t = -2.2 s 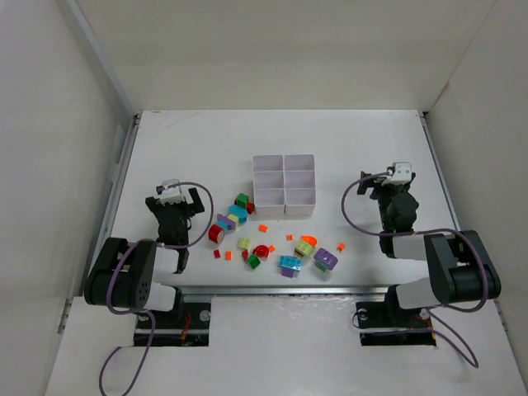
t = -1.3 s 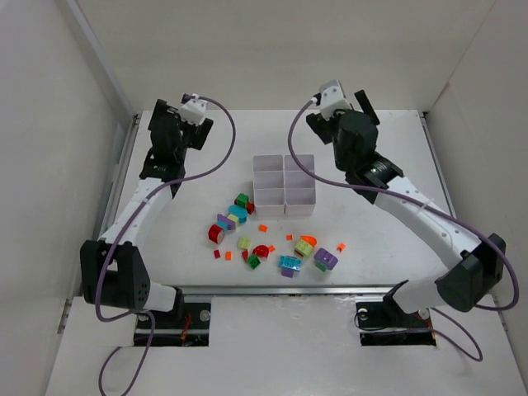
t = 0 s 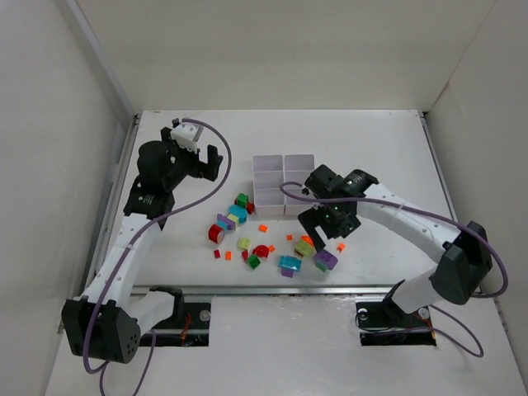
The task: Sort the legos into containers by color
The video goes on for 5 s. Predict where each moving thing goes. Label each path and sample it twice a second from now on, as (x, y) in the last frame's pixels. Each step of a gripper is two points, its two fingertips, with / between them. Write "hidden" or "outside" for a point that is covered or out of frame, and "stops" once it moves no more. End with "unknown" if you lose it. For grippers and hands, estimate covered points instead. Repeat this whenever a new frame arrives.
purple rounded lego: (326, 259) (326, 259) (327, 259) (319, 222) (297, 161) (276, 145) (271, 145) (283, 147) (305, 155) (315, 166) (321, 172)
small green lego: (320, 266) (321, 266) (322, 266) (311, 226) (285, 161) (263, 146) (259, 145) hidden hidden (239, 171) hidden
small green lego: hidden hidden hidden hidden (288, 158) (269, 148) hidden hidden (296, 155) (308, 166) (314, 172)
robot's left gripper: (192, 143)/(222, 156) (189, 143)/(220, 155) (186, 143)/(217, 155) (199, 146)/(225, 166) (236, 133)/(253, 165) (249, 129)/(260, 161) (253, 139)/(256, 149) (237, 145)/(242, 154) (234, 157)/(239, 165) (243, 168)/(245, 178) (264, 179)/(266, 189)
robot's right gripper: (318, 250)/(342, 237) (317, 258)/(338, 246) (322, 260)/(331, 256) (315, 232)/(324, 227) (292, 158)/(301, 155) (269, 152)/(275, 151) (264, 146)/(270, 144) (285, 142)/(291, 142) (303, 154)/(311, 151) (312, 167)/(320, 162) (318, 172)/(326, 167)

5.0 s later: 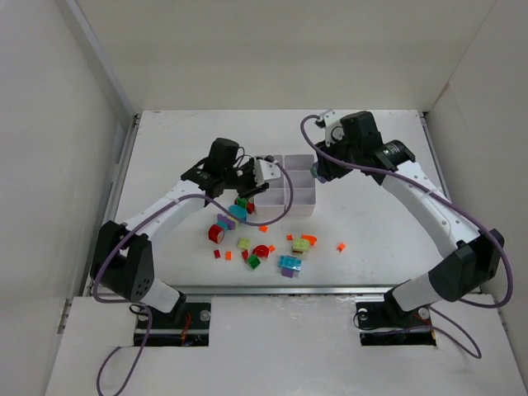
purple rounded lego: (321, 172) (323, 173) (323, 175) (320, 175) (302, 170) (293, 172) (294, 173) (299, 174) (304, 176) (306, 177) (302, 183)
small green lego: (314, 172) (316, 172) (316, 174) (313, 174) (291, 170) (281, 171) (277, 175) (273, 184) (268, 194) (268, 200) (274, 202)
robot's left gripper: (264, 179)/(266, 189) (266, 192)/(269, 201) (265, 189)/(270, 205) (269, 177)/(274, 193) (280, 156)/(281, 186) (281, 161)/(281, 185) (281, 168)/(281, 179) (271, 168)/(273, 178) (264, 186)/(266, 195) (262, 184)/(267, 204) (258, 167)/(267, 186)
robot's right gripper: (318, 172)/(327, 167) (320, 173)/(329, 168) (322, 176)/(330, 171) (318, 177)/(326, 172) (295, 179)/(299, 169) (291, 179)/(294, 167) (288, 180)/(291, 168) (300, 179)/(303, 168) (306, 185)/(310, 175) (306, 185)/(310, 174) (300, 191)/(302, 181)

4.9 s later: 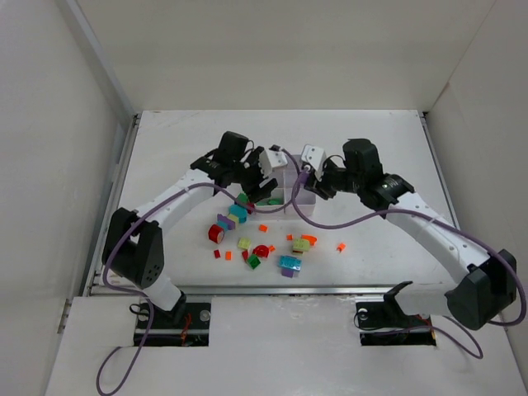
purple rounded lego: (304, 177) (298, 195) (299, 200) stops
green square lego: (243, 200) (243, 200) hidden (243, 200) (244, 199) (243, 189) (243, 168) (259, 162) (265, 167) (266, 169) (269, 171)
long red lego: (245, 205) (245, 205) (245, 205) (245, 205) (246, 204) (245, 195) (243, 176) (257, 171) (263, 176) (264, 177) (267, 179)
teal, lime and green lego stack: (237, 214) (237, 214) (237, 214) (237, 214) (237, 213) (237, 205) (235, 188) (246, 181) (250, 185) (251, 186) (254, 187)
red, blue and purple lego stack: (220, 229) (220, 229) (220, 229) (220, 229) (221, 228) (218, 222) (211, 209) hidden hidden hidden hidden
robot's left gripper: (264, 175)/(270, 194) (237, 175)/(249, 190) (231, 196)/(243, 211) (228, 204)/(239, 221) (226, 211)/(237, 227) (229, 213)/(237, 225) (224, 188)/(231, 204) (239, 175)/(243, 194) (244, 178)/(246, 197) stops
robot's right gripper: (303, 186)/(307, 176) (297, 197)/(299, 188) (297, 200)/(301, 182) (297, 191)/(303, 167) (296, 182)/(304, 158) (297, 181)/(306, 157) (302, 143)/(324, 116) (273, 138)/(289, 113) (264, 161)/(268, 146) (262, 169)/(263, 158) (261, 168)/(261, 163)

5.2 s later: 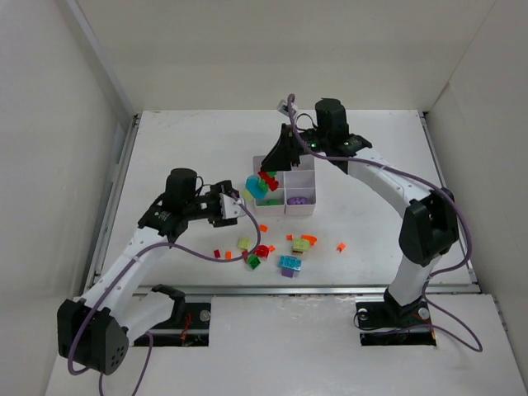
green square lego: (271, 172) (272, 170) (272, 168) (271, 163) (271, 159) (273, 158) (277, 158) (278, 161) (277, 162) (273, 157) (266, 155)
long red lego: (268, 180) (270, 177) (269, 175) (269, 169) (268, 166) (270, 166) (274, 165) (275, 167) (274, 168) (271, 164) (263, 163)
teal, lime and green lego stack: (256, 187) (257, 184) (256, 182) (255, 175) (255, 172) (252, 177) (246, 187) hidden (243, 216) stops
robot's left gripper: (238, 193)/(241, 211) (230, 215)/(233, 231) (230, 186)/(238, 216) (245, 153)/(256, 186) (254, 158)/(264, 186) (255, 159)/(263, 180) (243, 175)/(252, 193) (228, 207)/(235, 225) (239, 171)/(248, 199) (260, 159)/(267, 188) (264, 154)/(268, 176)
robot's right gripper: (261, 168)/(262, 164) (262, 166)/(264, 162) (262, 165)/(264, 161) (261, 155)/(264, 152) (260, 153)/(264, 150) (260, 152)/(264, 149) (267, 153)/(271, 150) (268, 155)/(272, 153) (267, 156)/(271, 152) (259, 149)/(261, 140) (252, 157)/(253, 147)

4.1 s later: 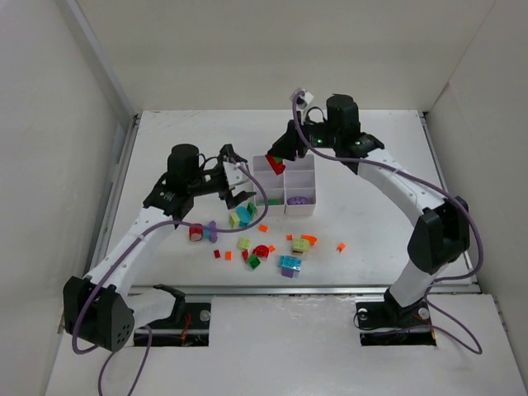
green square lego: (278, 158) (271, 156) (264, 154) (262, 159) (266, 173) (270, 188) (271, 193) (271, 197) stops
long red lego: (276, 164) (268, 164) (261, 163) (252, 164) (239, 167) (227, 170) (230, 171) (236, 172) (242, 173) stops
robot's left gripper: (248, 162)/(256, 192) (261, 154)/(268, 184) (264, 159)/(267, 171) (248, 161)/(253, 169) (226, 170)/(232, 176) (225, 168)/(231, 175) (225, 167)/(231, 174) (236, 171)/(240, 179) (249, 172)/(250, 182) stops
robot's right gripper: (268, 152)/(271, 147) (255, 152)/(257, 143) (252, 158)/(253, 148) (256, 158)/(258, 149) (257, 176)/(261, 170) (258, 187)/(263, 181) (260, 194)/(267, 185) (254, 178)/(259, 165) (251, 185)/(252, 170) (249, 184)/(250, 171) (243, 188)/(244, 176)

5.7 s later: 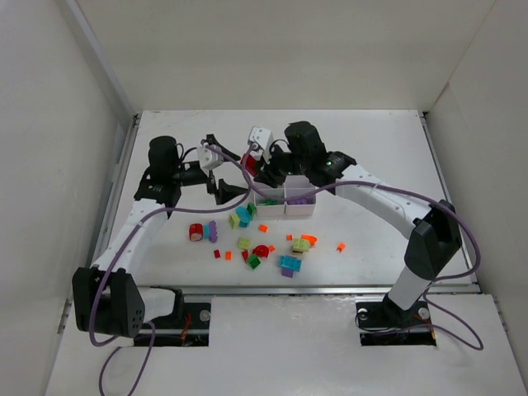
long red lego: (250, 165) (259, 167) (261, 177) (265, 185) (268, 186) (268, 186) (270, 186) hidden hidden hidden hidden
teal, lime and green lego stack: (243, 215) (243, 215) (243, 215) (243, 215) (243, 215) (245, 215) (247, 216) (241, 212) (242, 200) (245, 184) (247, 177)
robot's left gripper: (240, 157)/(247, 189) (213, 181)/(228, 206) (212, 186)/(227, 210) (214, 195)/(225, 222) (233, 199)/(239, 226) (235, 203)/(244, 227) (239, 214)/(242, 221) (236, 213)/(238, 221) (233, 190)/(237, 197) (238, 181)/(243, 189) (238, 178)/(243, 185)
robot's right gripper: (253, 178)/(256, 169) (272, 183)/(276, 174) (270, 187)/(275, 175) (269, 185)/(275, 171) (269, 165)/(280, 150) (275, 158)/(287, 145) (277, 158)/(290, 144) (277, 158)/(290, 144) (266, 162)/(280, 145) (246, 174)/(256, 157) (249, 168)/(257, 158)

